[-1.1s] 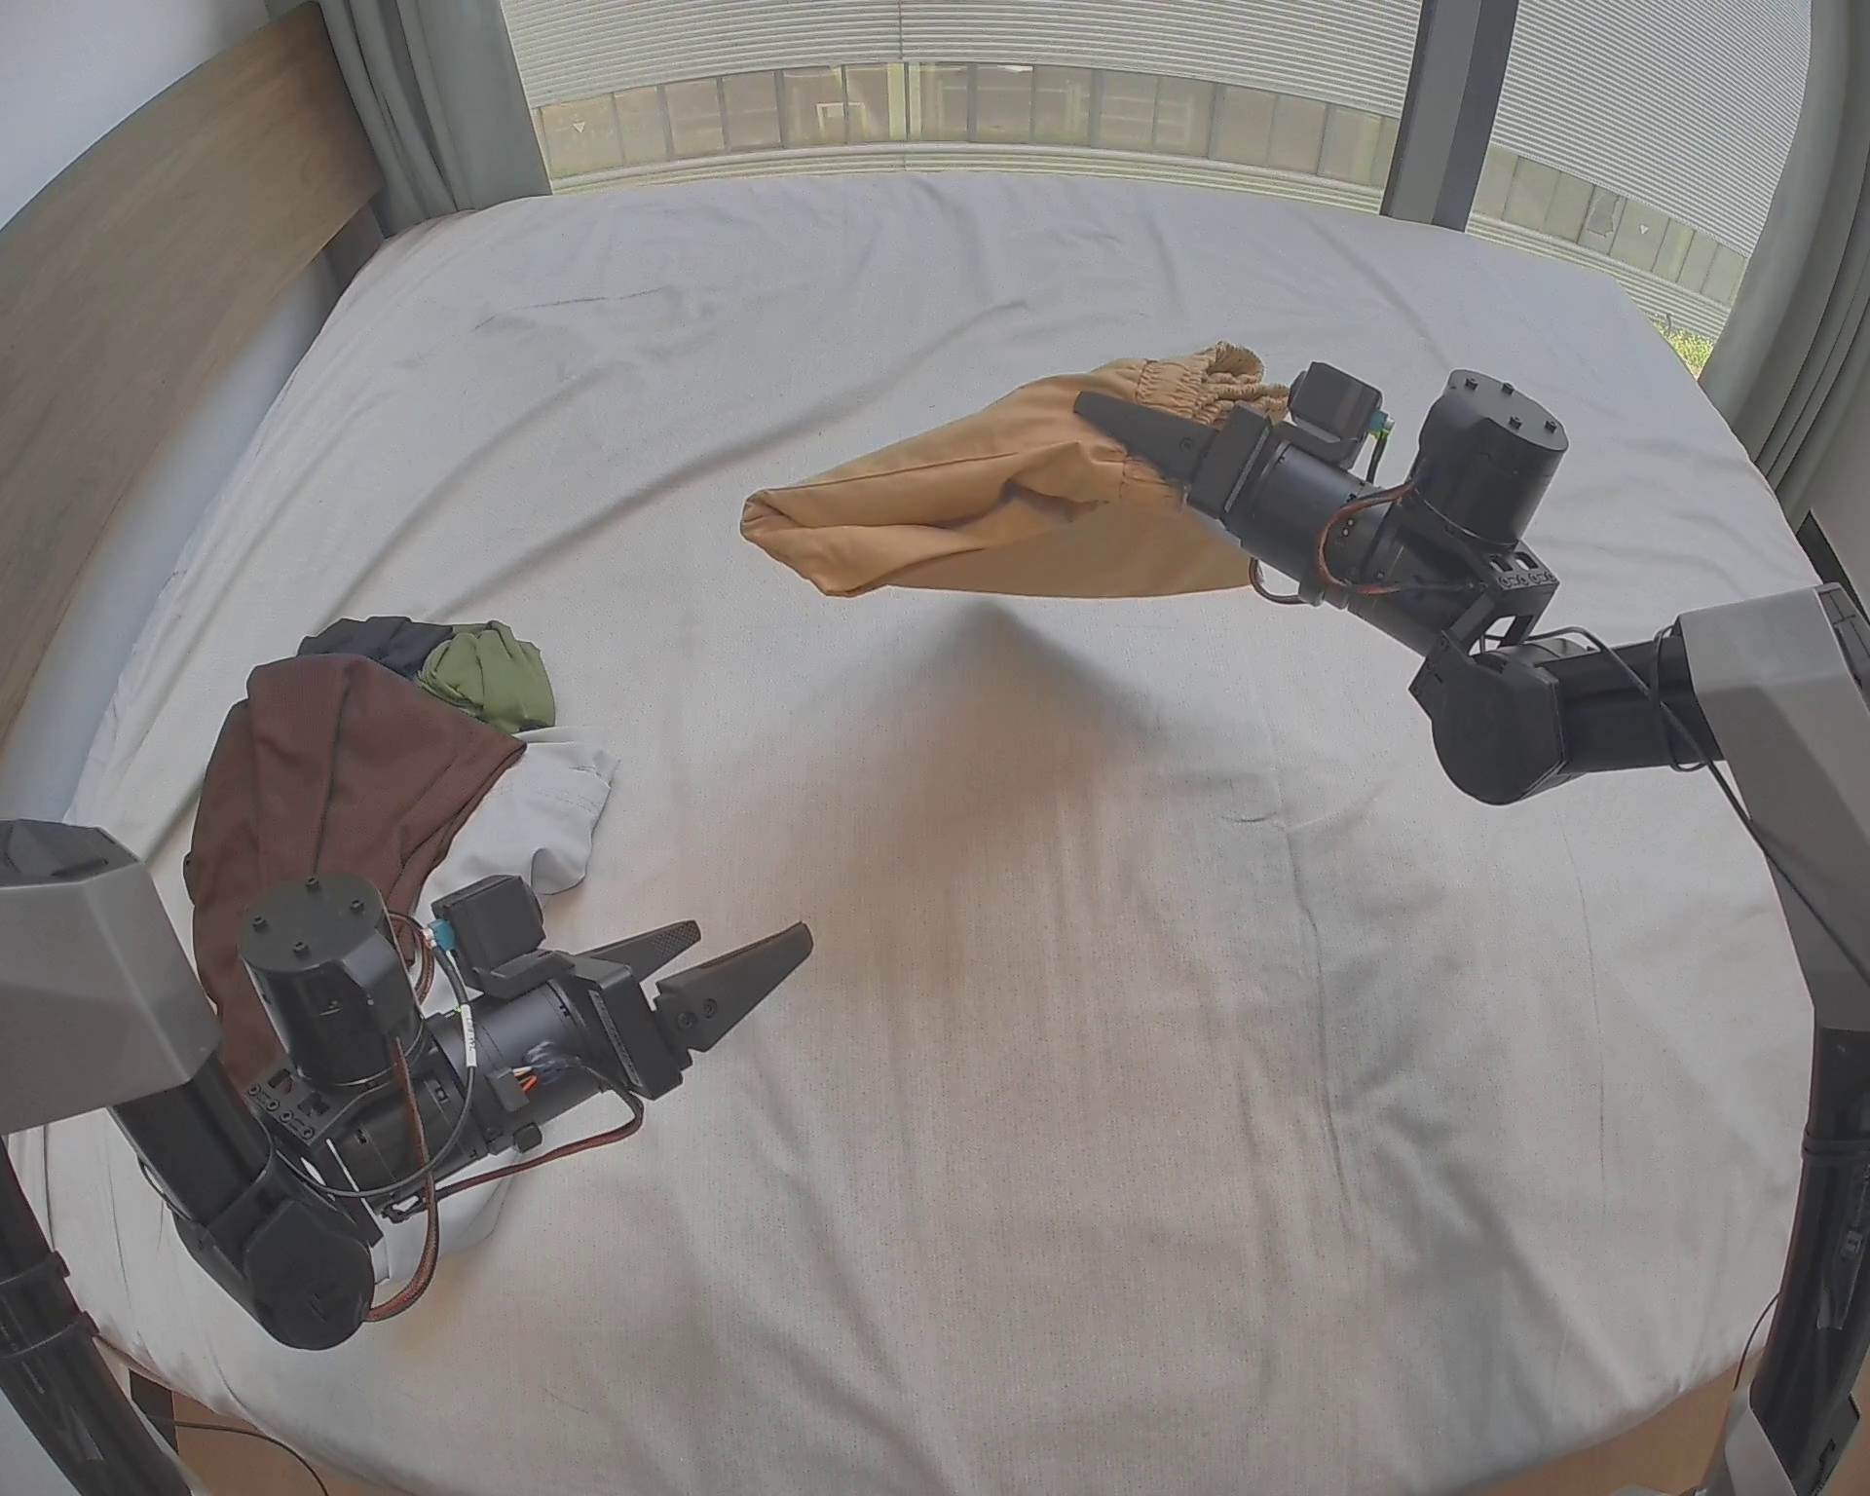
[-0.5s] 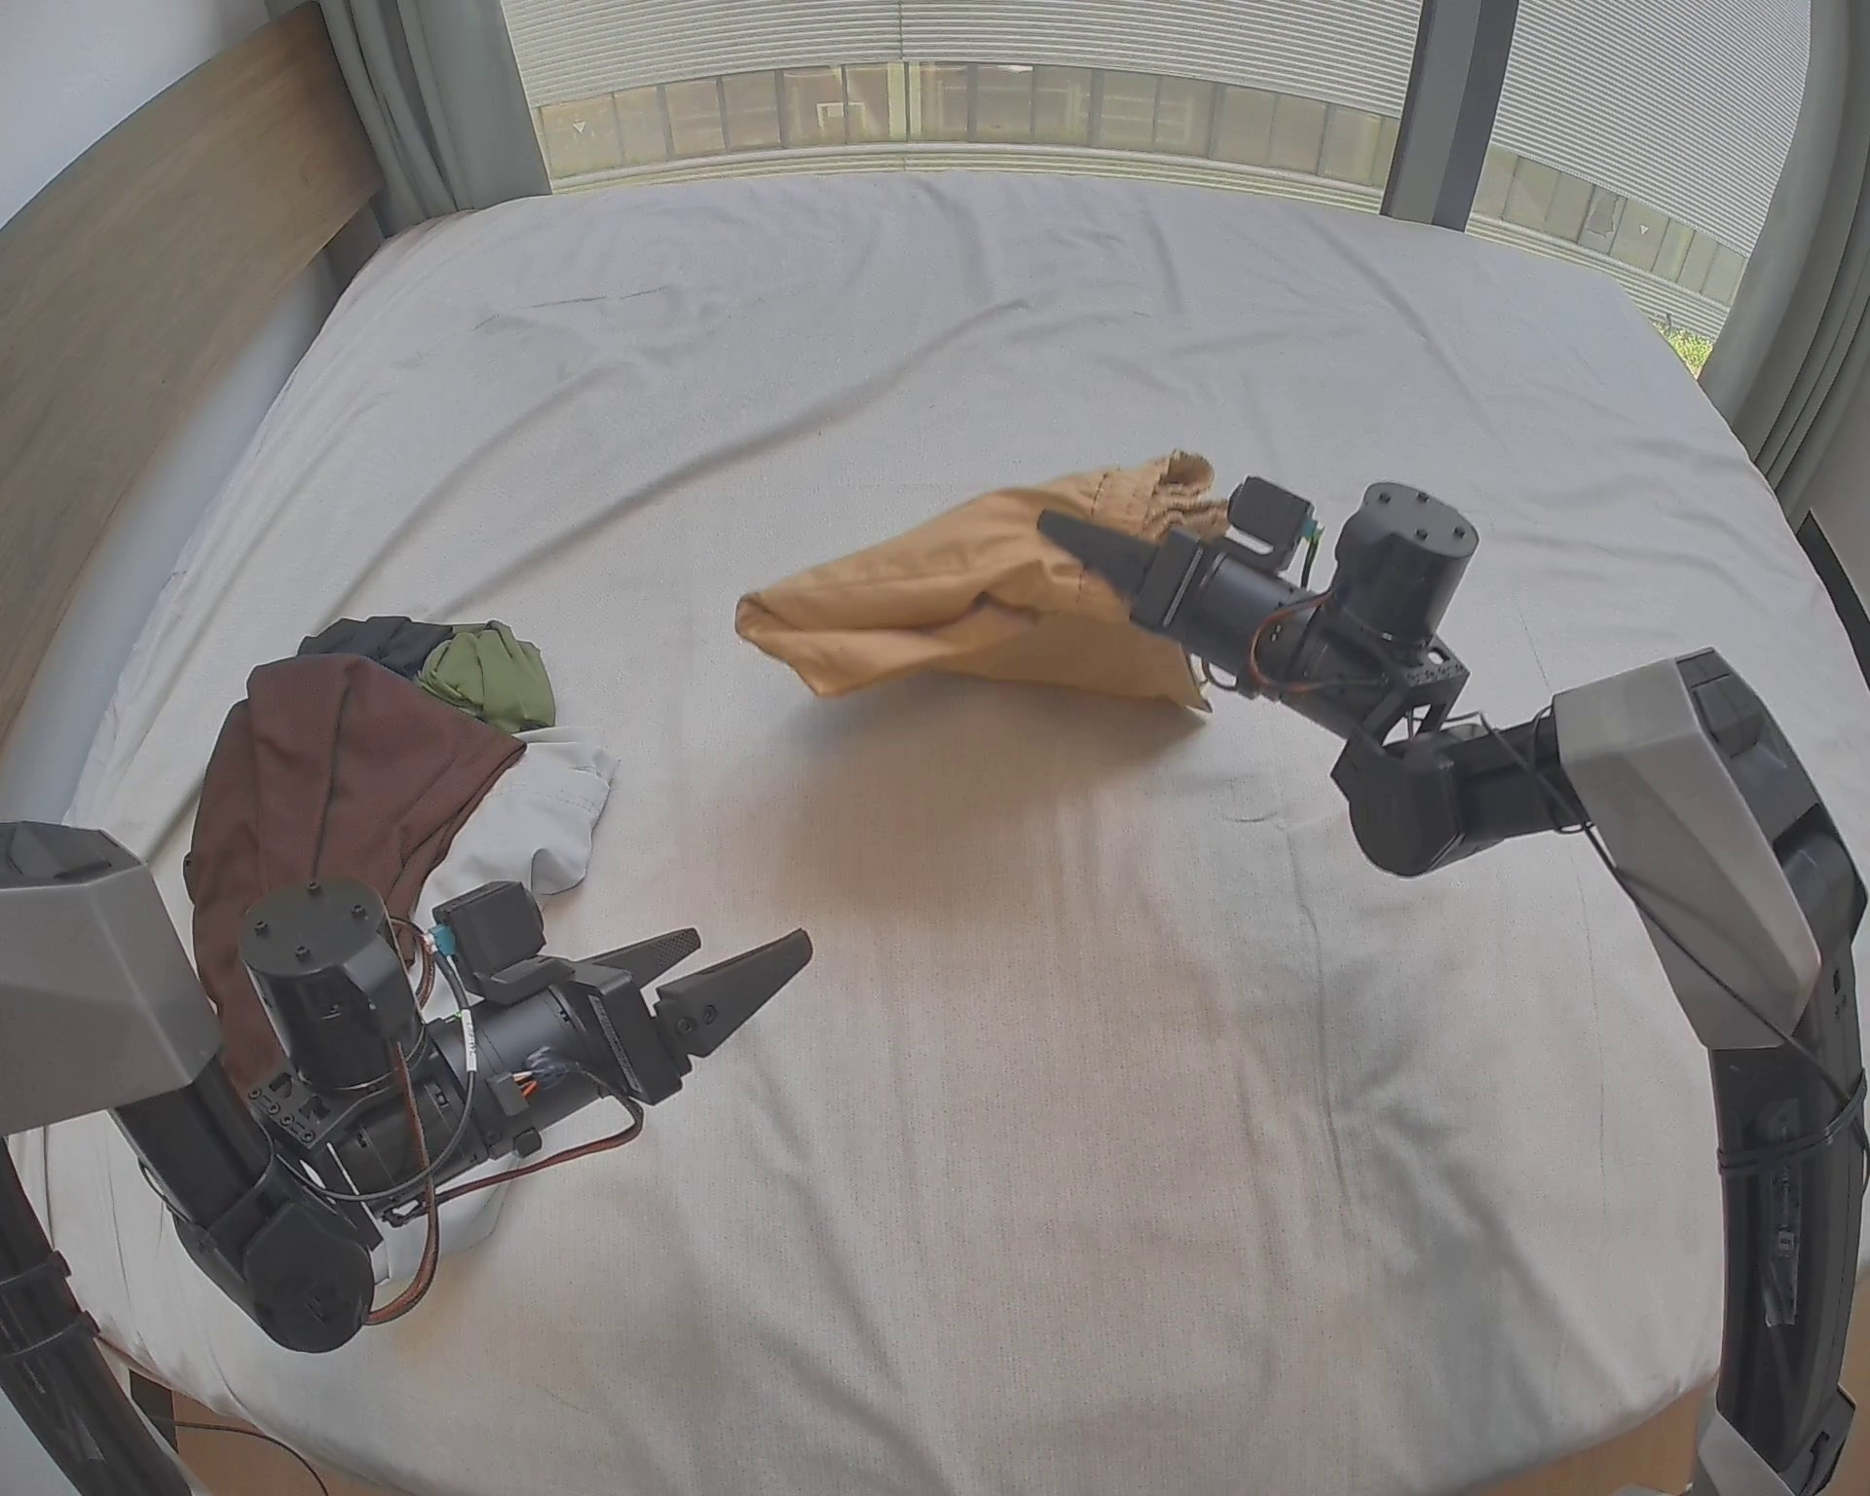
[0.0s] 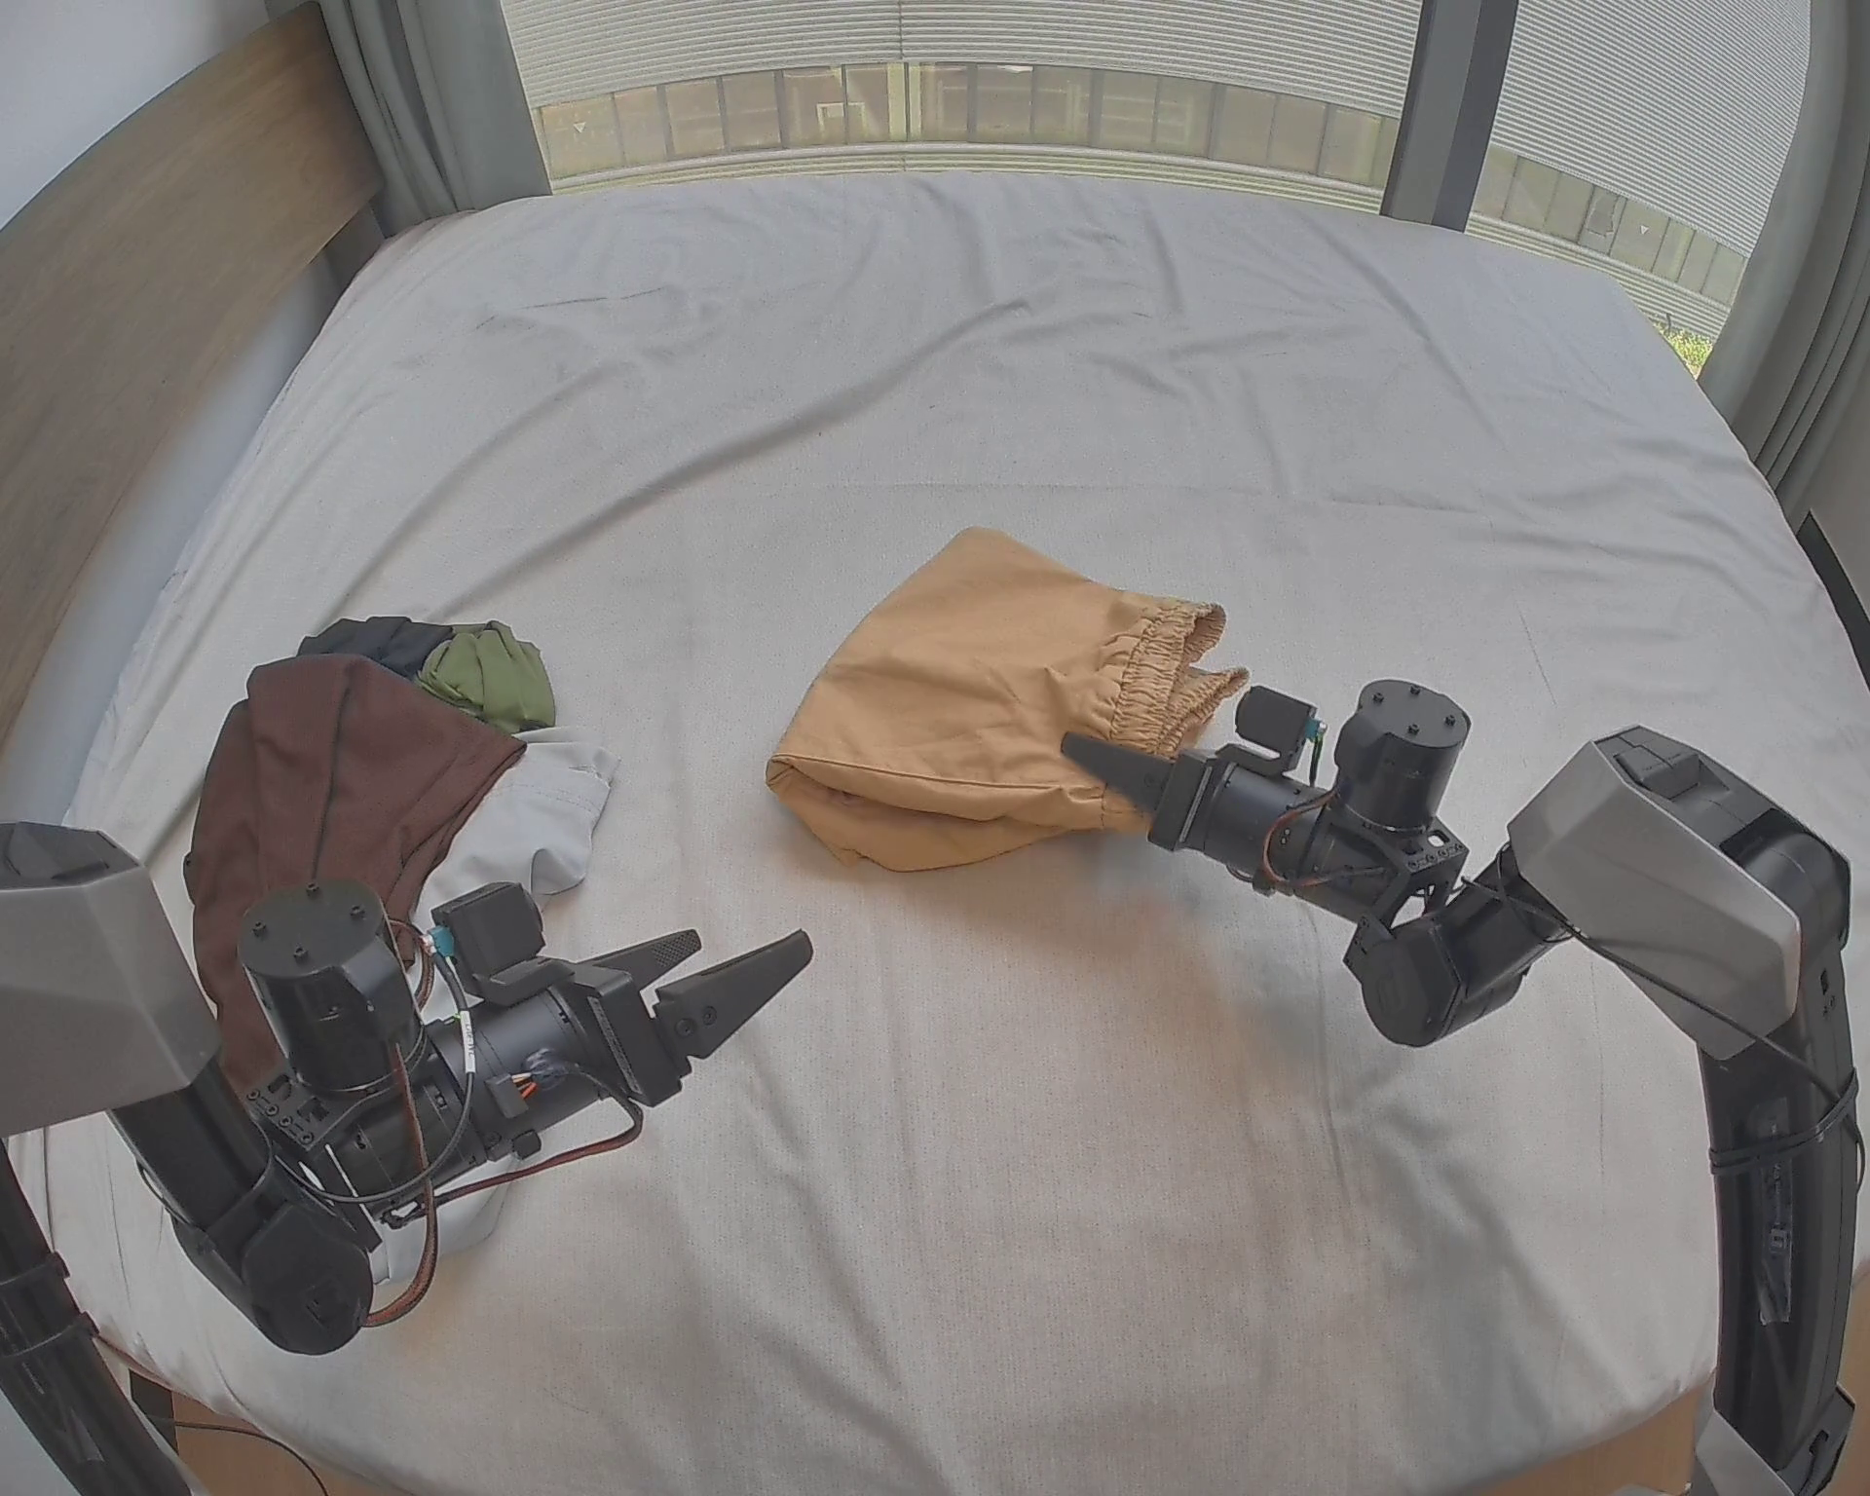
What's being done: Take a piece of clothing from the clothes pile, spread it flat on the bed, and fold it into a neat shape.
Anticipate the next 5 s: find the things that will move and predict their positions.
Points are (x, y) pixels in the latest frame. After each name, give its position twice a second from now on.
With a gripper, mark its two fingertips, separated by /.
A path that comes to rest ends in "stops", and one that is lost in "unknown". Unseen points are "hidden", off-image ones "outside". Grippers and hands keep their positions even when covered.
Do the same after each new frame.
tan shorts: (993, 704) (999, 733) (1002, 739) (1002, 739) (1002, 739) (1002, 740) (1002, 741) (1002, 742) (1002, 742) (1002, 742) (923, 687)
robot's left gripper: (694, 936)/(801, 944) (699, 939)/(806, 948) (698, 936)/(806, 946) (707, 938)/(816, 950) (704, 937)/(812, 948) (703, 936)/(811, 947) (702, 937)/(810, 947) (692, 917)/(798, 923) (574, 803)/(624, 794) (437, 929)/(413, 981) (262, 1053)/(181, 1155)
robot's right gripper: (1070, 731)/(1083, 731) (1064, 826)/(1077, 825) (1073, 827)/(1132, 825) (1218, 759)/(1271, 781) (1218, 637)/(1262, 668) (1128, 608)/(1174, 636) (1113, 698)/(1163, 721) (1125, 706)/(1176, 729) (1354, 664)/(1385, 682) (1764, 800)/(1731, 776) outside/(1850, 1033)

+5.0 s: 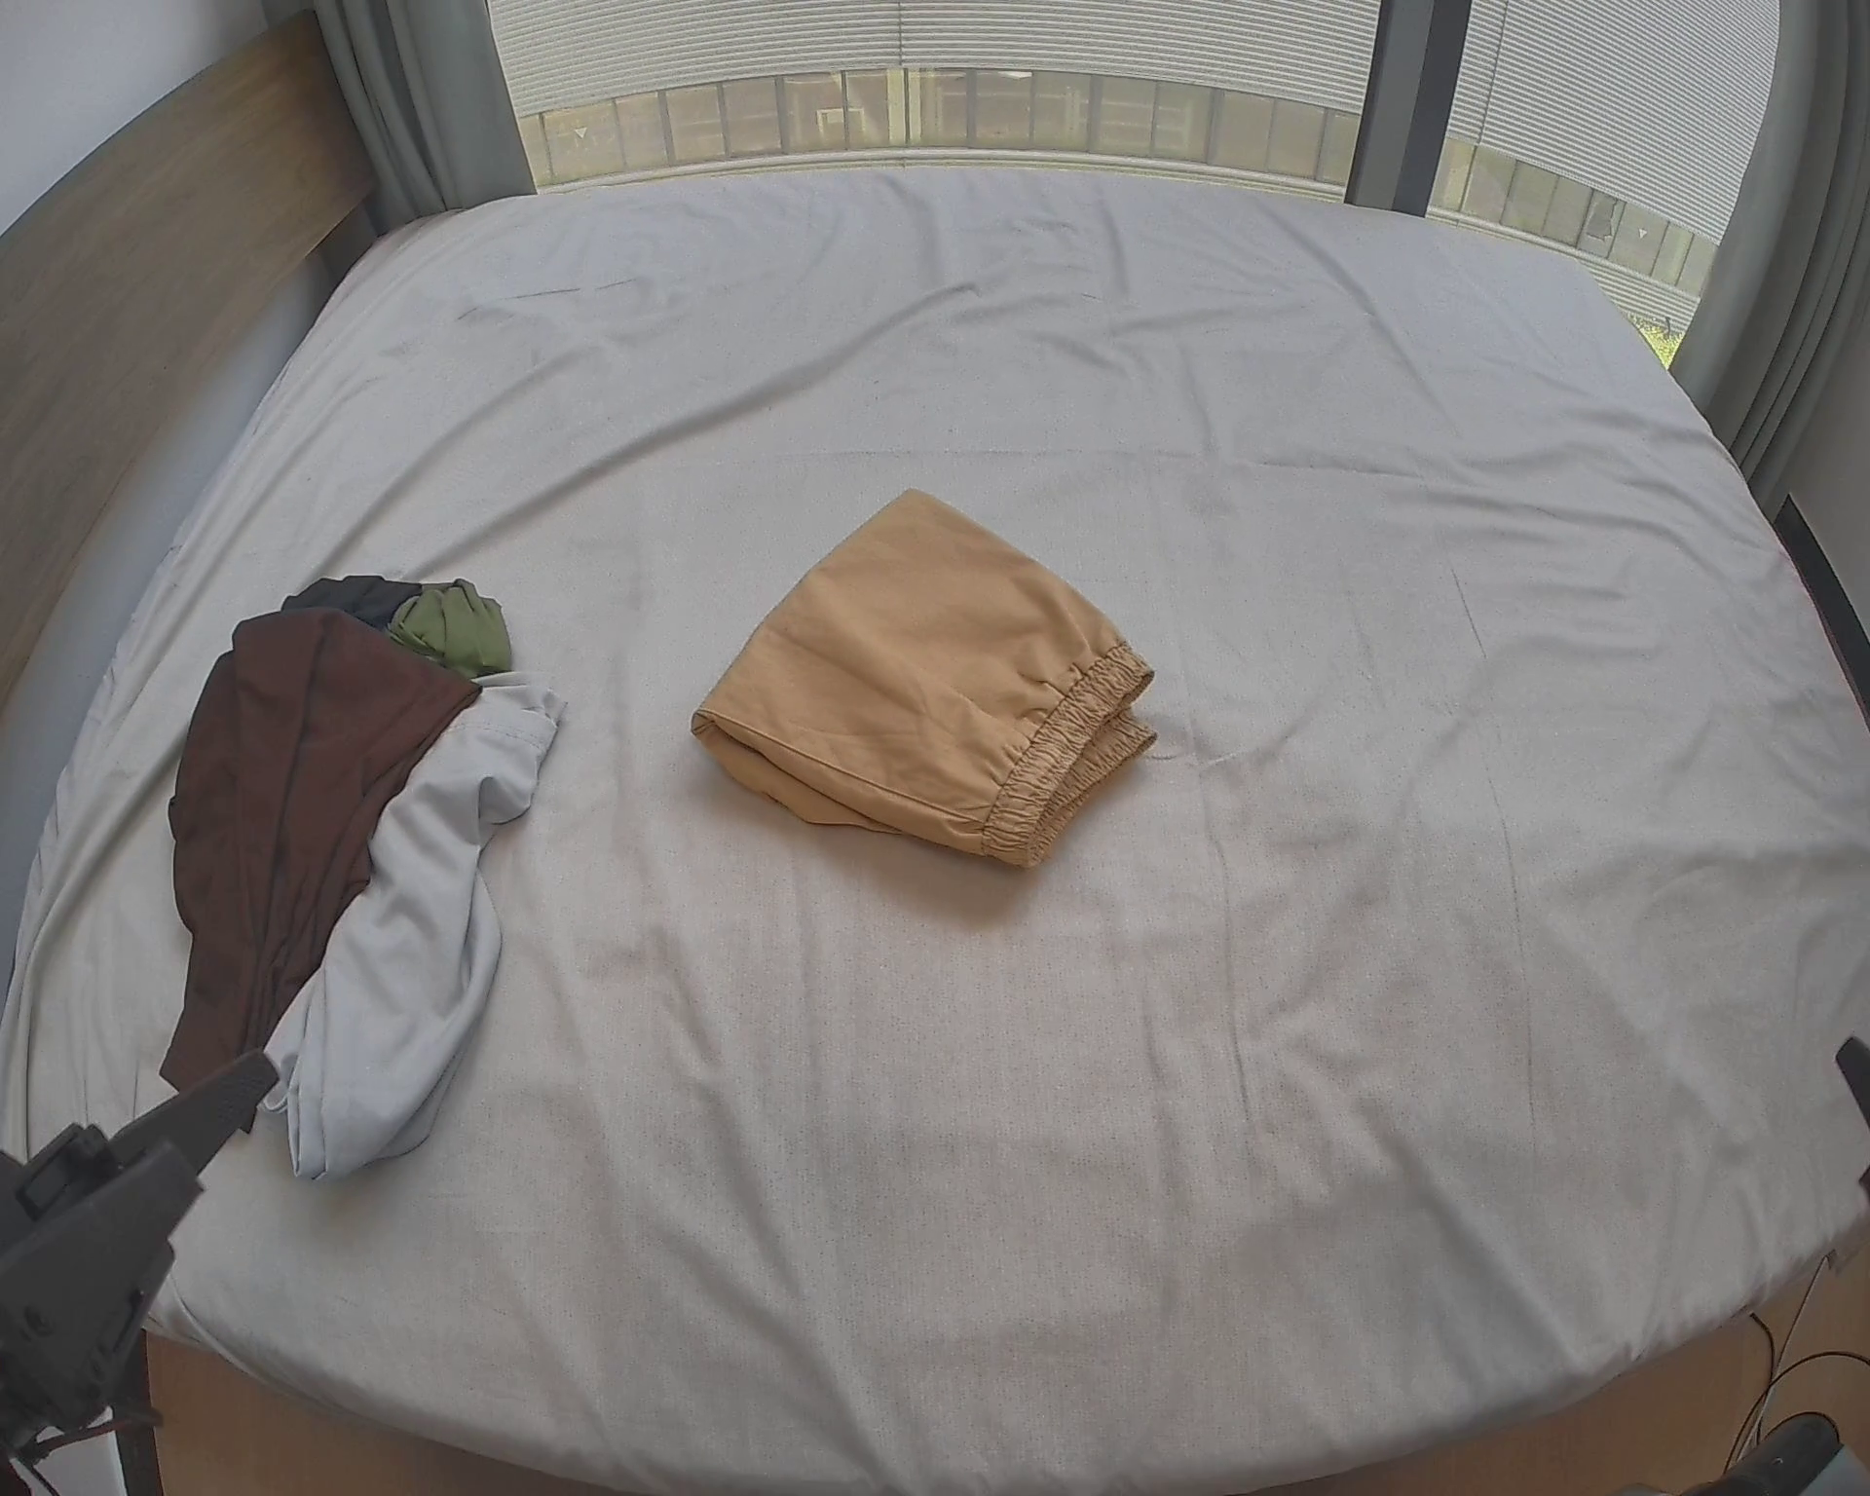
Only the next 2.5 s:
robot's left gripper: (262, 1053)/(181, 1155) (142, 1155)/(64, 1325) (179, 1243)/(251, 1426) (89, 1239)/(204, 1303) (80, 1238)/(209, 1303) (80, 1253)/(209, 1305)
robot's right gripper: outside/(1850, 1033) (1770, 1345)/(1817, 1195) (1771, 1258)/(1854, 1165) (1779, 1234)/outside stops

